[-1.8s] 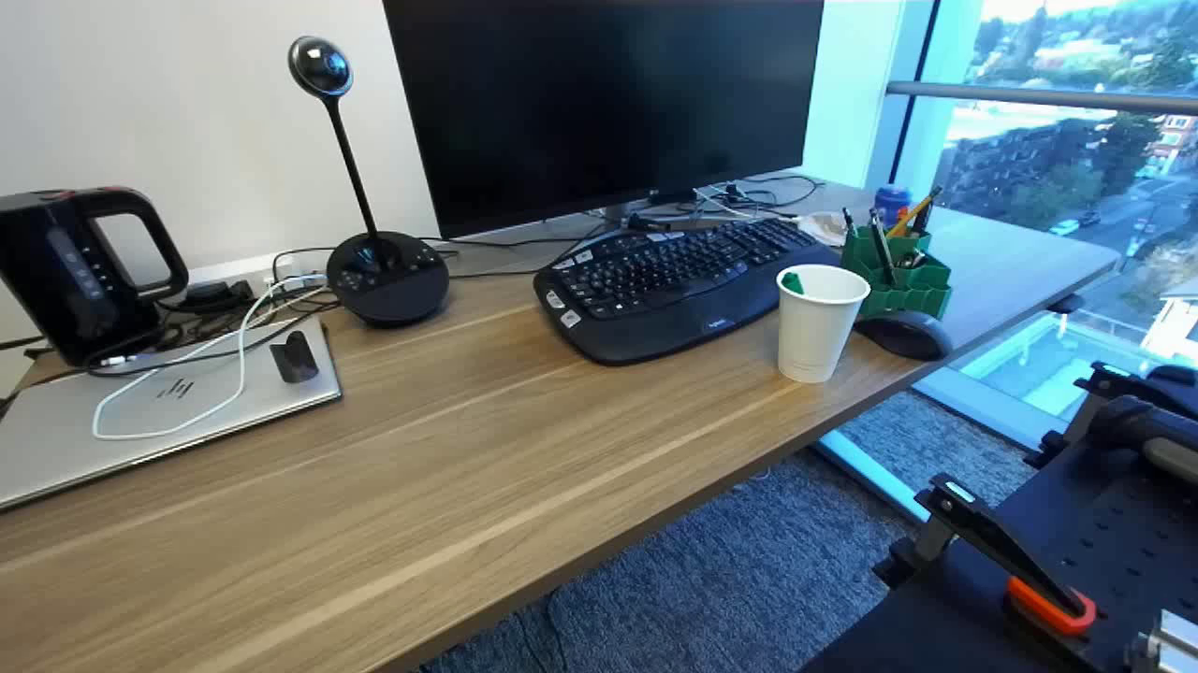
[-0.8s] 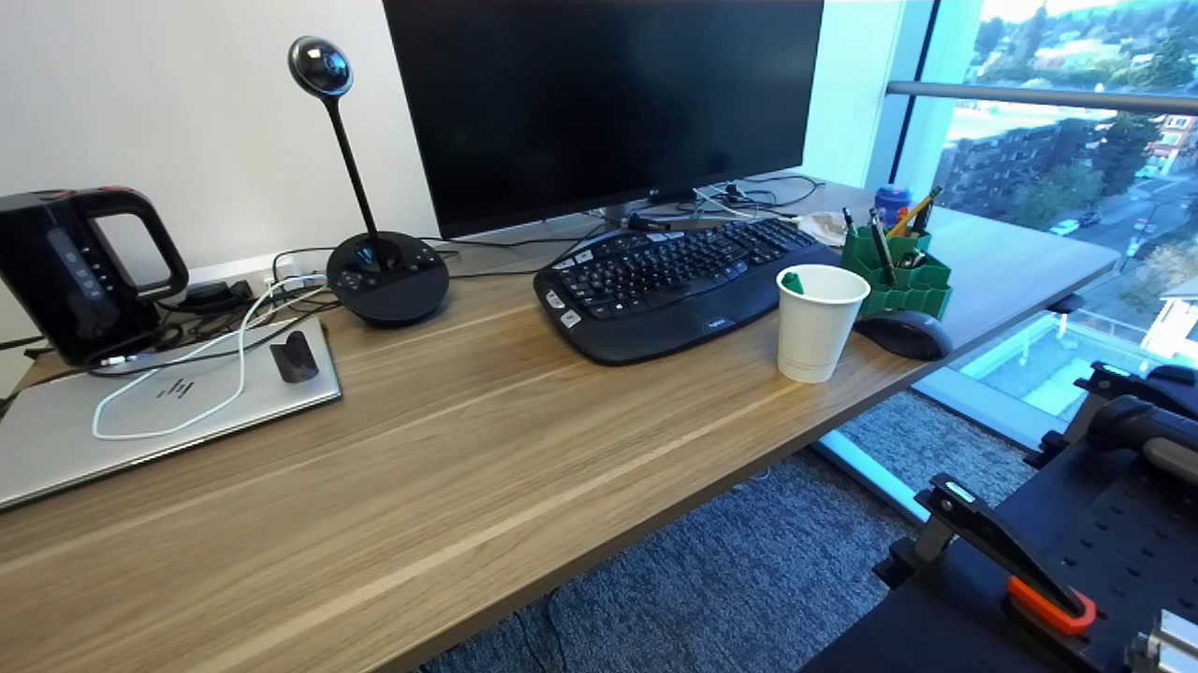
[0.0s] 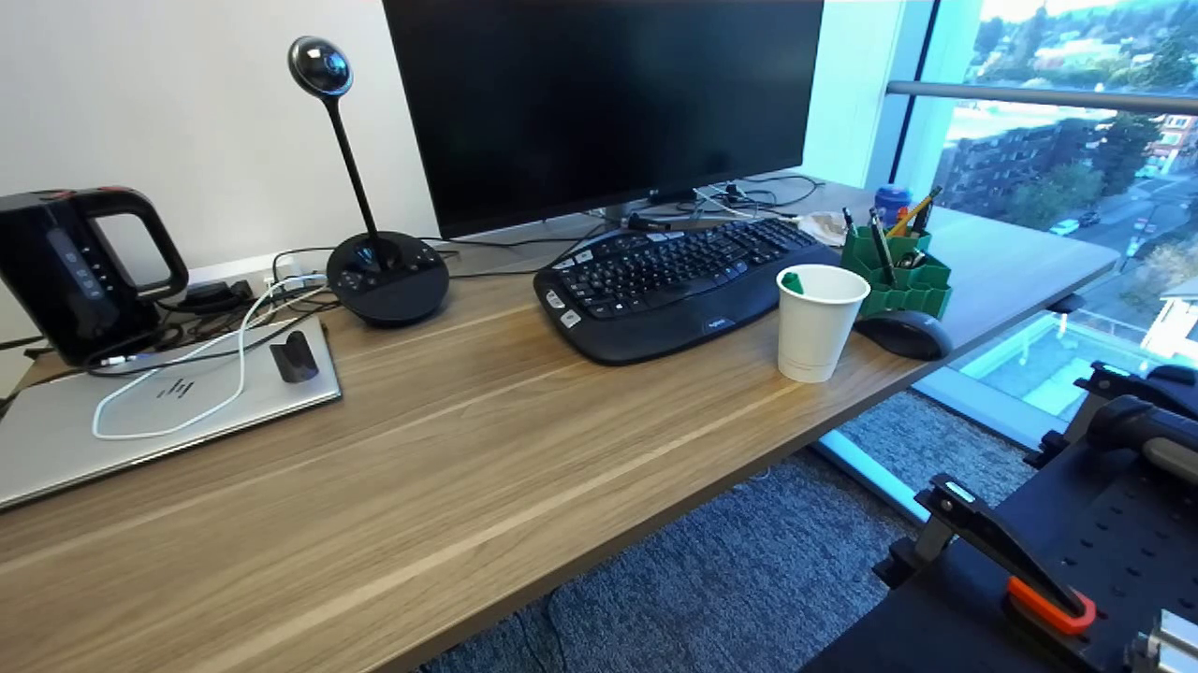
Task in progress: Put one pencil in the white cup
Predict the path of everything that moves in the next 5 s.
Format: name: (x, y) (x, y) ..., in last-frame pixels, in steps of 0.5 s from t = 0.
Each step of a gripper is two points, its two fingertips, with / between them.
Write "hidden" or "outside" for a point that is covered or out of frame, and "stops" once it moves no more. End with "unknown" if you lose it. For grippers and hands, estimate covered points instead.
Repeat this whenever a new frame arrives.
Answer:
gripper: outside outside outside outside outside outside outside outside (1160, 6)/(1101, 12) (1148, 2)/(1082, 7) (1145, 10)/(1079, 15)

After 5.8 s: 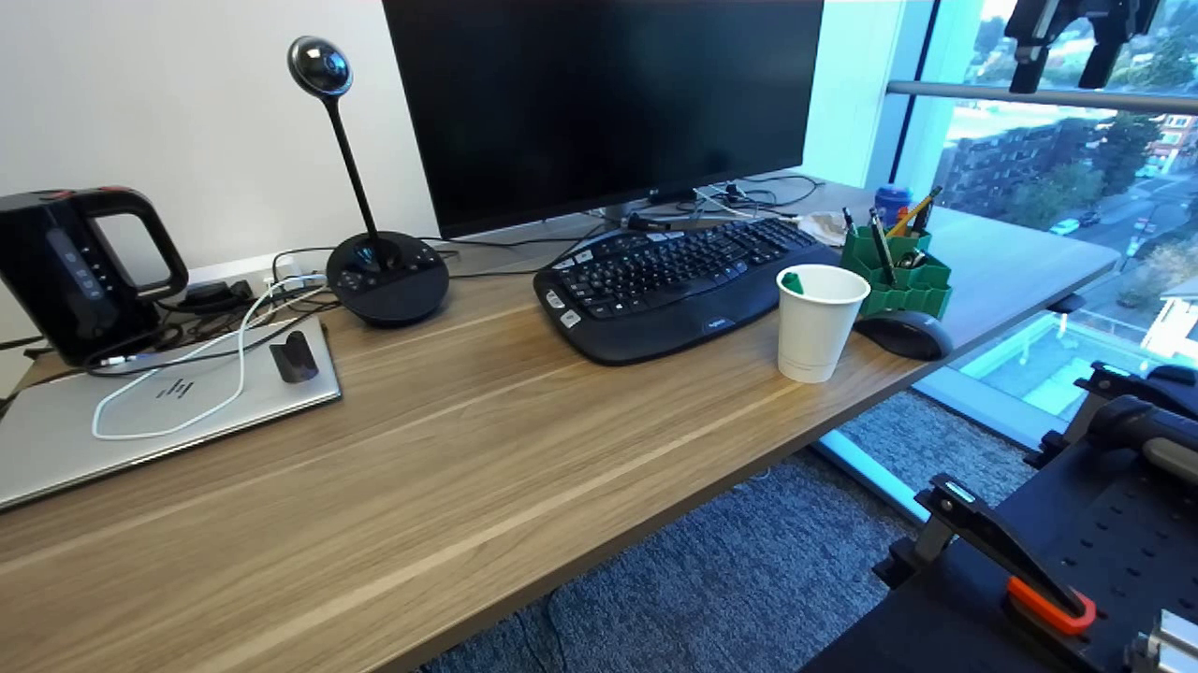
gripper: (1088, 90)/(1023, 95) (1081, 98)/(1019, 100) (1073, 107)/(1009, 113) (1051, 137)/(981, 147) (1050, 131)/(977, 139) (1051, 130)/(977, 139) (1053, 129)/(978, 137) (1053, 130)/(978, 139) (1052, 131)/(977, 140) (1052, 132)/(977, 140) (1051, 141)/(977, 150)

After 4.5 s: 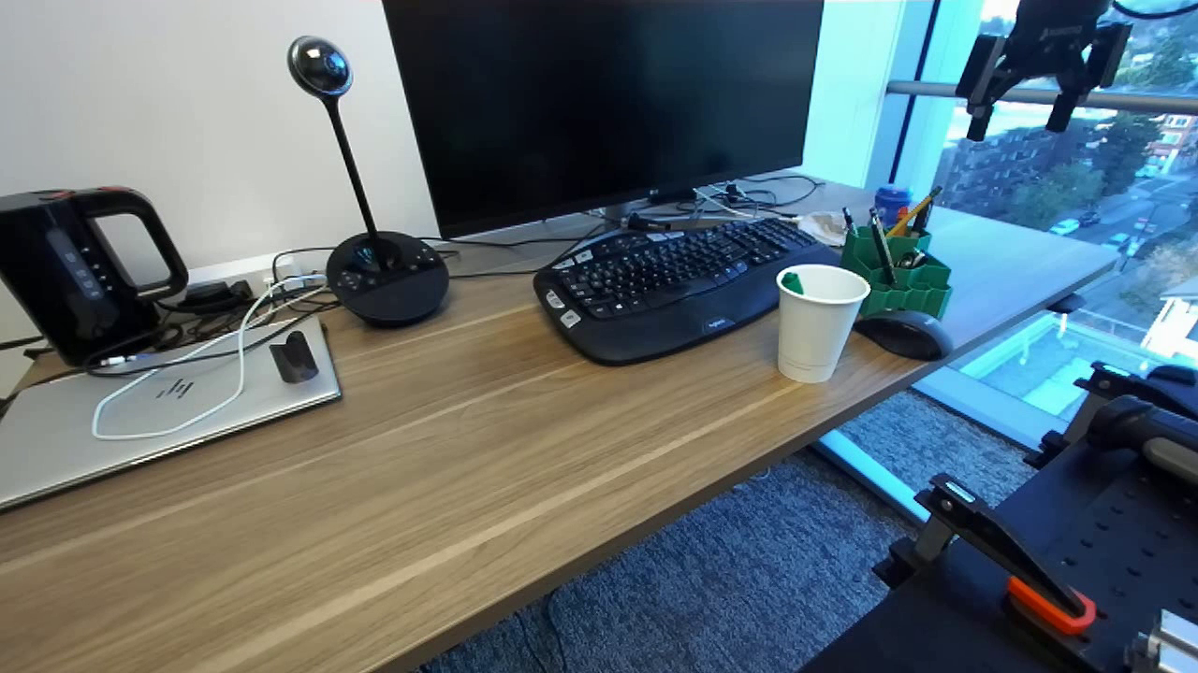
gripper: (1052, 132)/(977, 140) (1051, 143)/(977, 152) (1053, 164)/(979, 174) (1056, 165)/(981, 175) (1058, 172)/(981, 183) (1058, 171)/(981, 182) (1060, 177)/(984, 189) (1046, 187)/(972, 198) (1021, 186)/(951, 196) (1002, 187)/(933, 197) (977, 190)/(910, 200)

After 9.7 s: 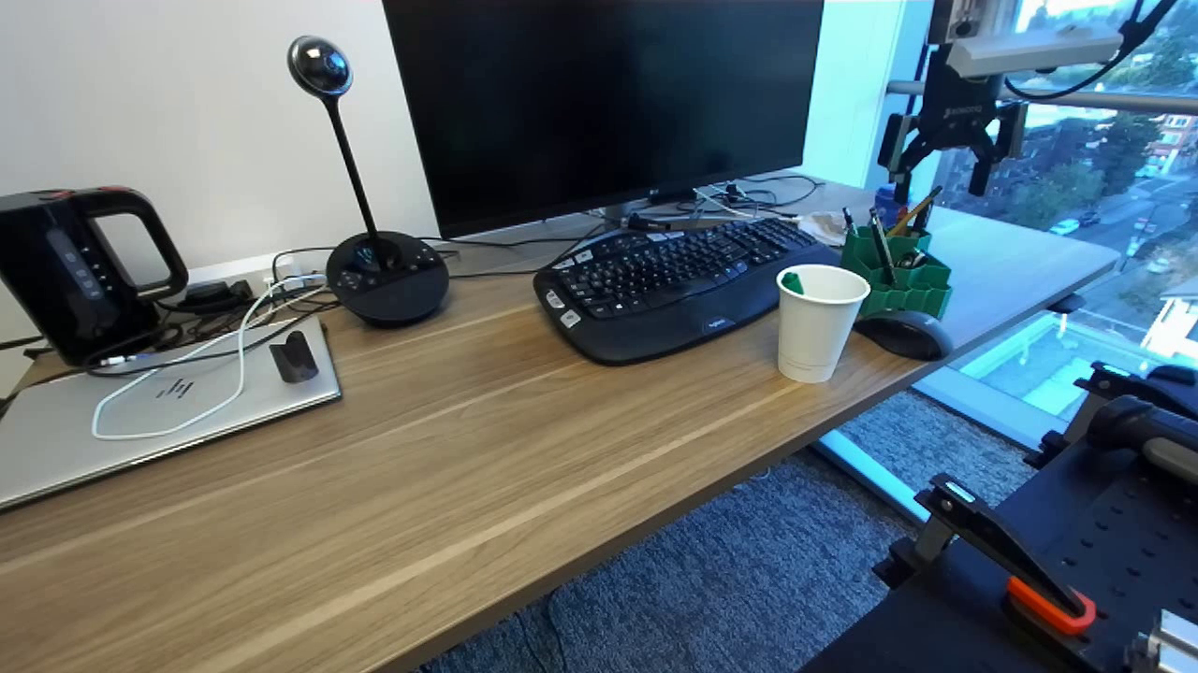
gripper: (973, 195)/(903, 203) (970, 191)/(901, 199) (974, 191)/(904, 199) (974, 193)/(904, 200) (974, 195)/(904, 203) (975, 197)/(904, 205) (972, 201)/(907, 208) (968, 203)/(909, 209) (943, 213)/(924, 215) (932, 213)/(932, 213) (932, 211)/(930, 211)

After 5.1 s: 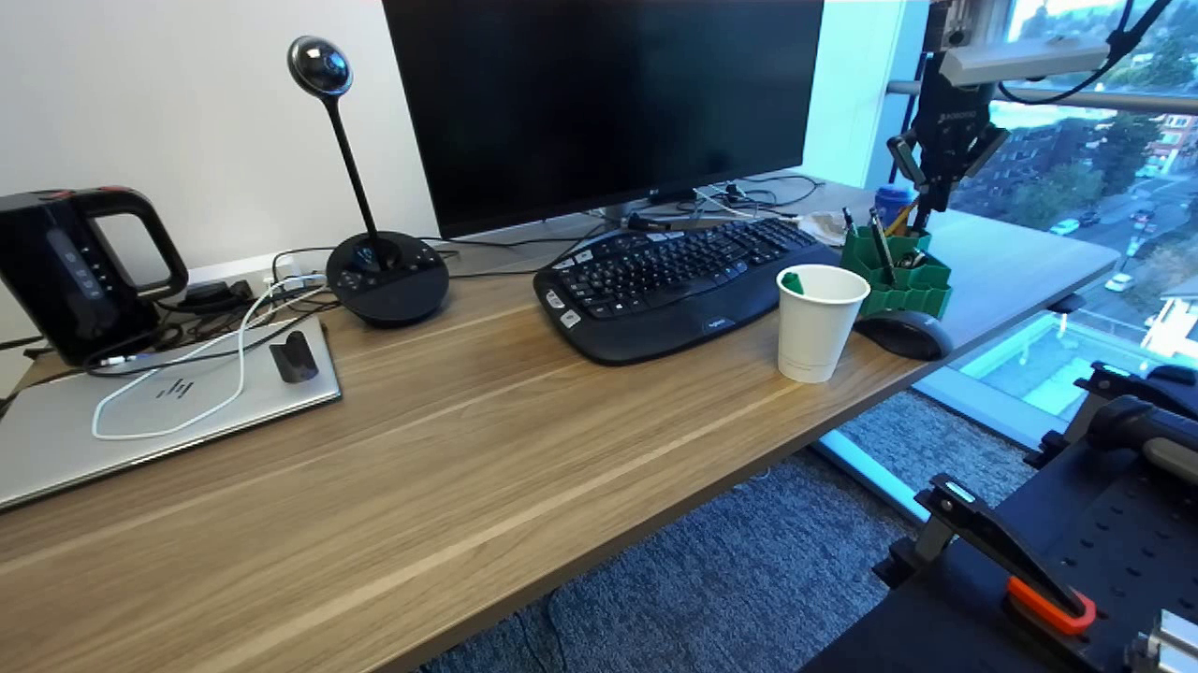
gripper: (936, 211)/(925, 212) (956, 203)/(906, 208) (961, 187)/(892, 194) (960, 187)/(892, 193) (960, 187)/(892, 193) (960, 187)/(892, 194) (961, 187)/(893, 194) (963, 188)/(895, 195) (967, 193)/(898, 201) (963, 199)/(904, 205) (941, 207)/(921, 209)

